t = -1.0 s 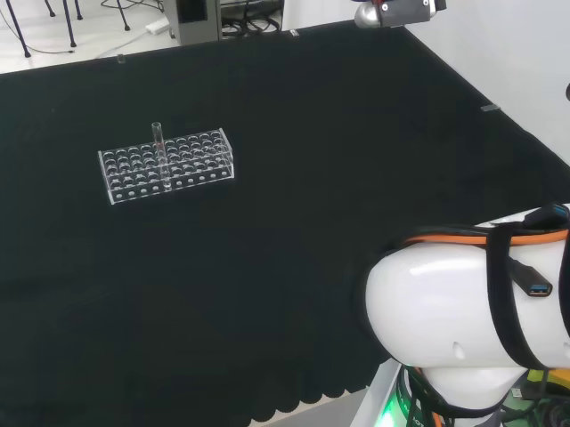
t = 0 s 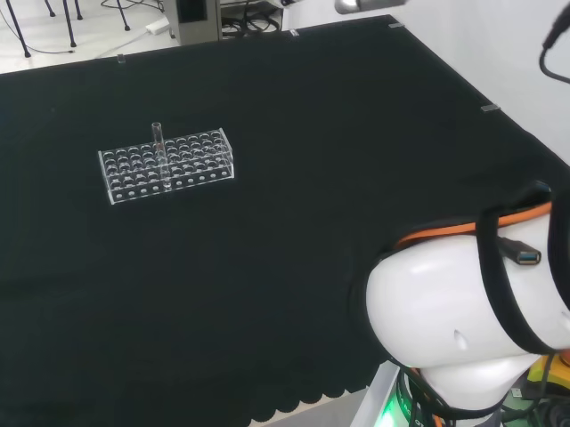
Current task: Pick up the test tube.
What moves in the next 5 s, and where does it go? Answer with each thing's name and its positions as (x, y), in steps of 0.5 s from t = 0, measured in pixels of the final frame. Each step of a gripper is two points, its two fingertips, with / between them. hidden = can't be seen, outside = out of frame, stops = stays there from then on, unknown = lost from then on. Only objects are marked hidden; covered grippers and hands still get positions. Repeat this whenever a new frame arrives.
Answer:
white two-finger robot gripper: outside outside outside (167, 49)/(159, 4) (152, 84)/(142, 39) (144, 109)/(130, 71) (160, 132)/(146, 100) (161, 142)/(148, 114) (159, 147)/(149, 124) (156, 147)/(151, 130) (153, 144)/(152, 132)

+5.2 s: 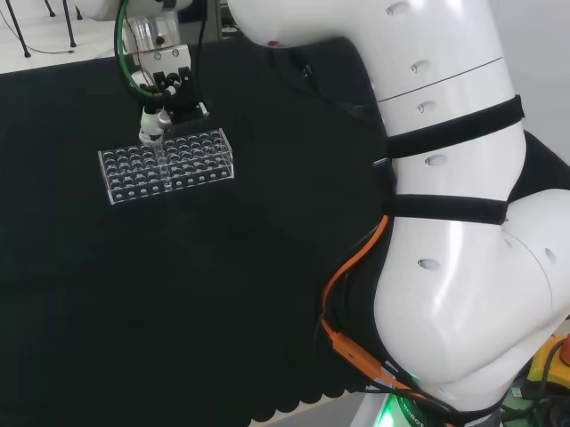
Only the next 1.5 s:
clear glass test tube: (160, 156) (160, 152) (158, 141) (161, 119)
white two-finger robot gripper: (152, 142)/(151, 132) (156, 140)/(154, 129) (154, 128)/(153, 117) (157, 108)/(155, 98)

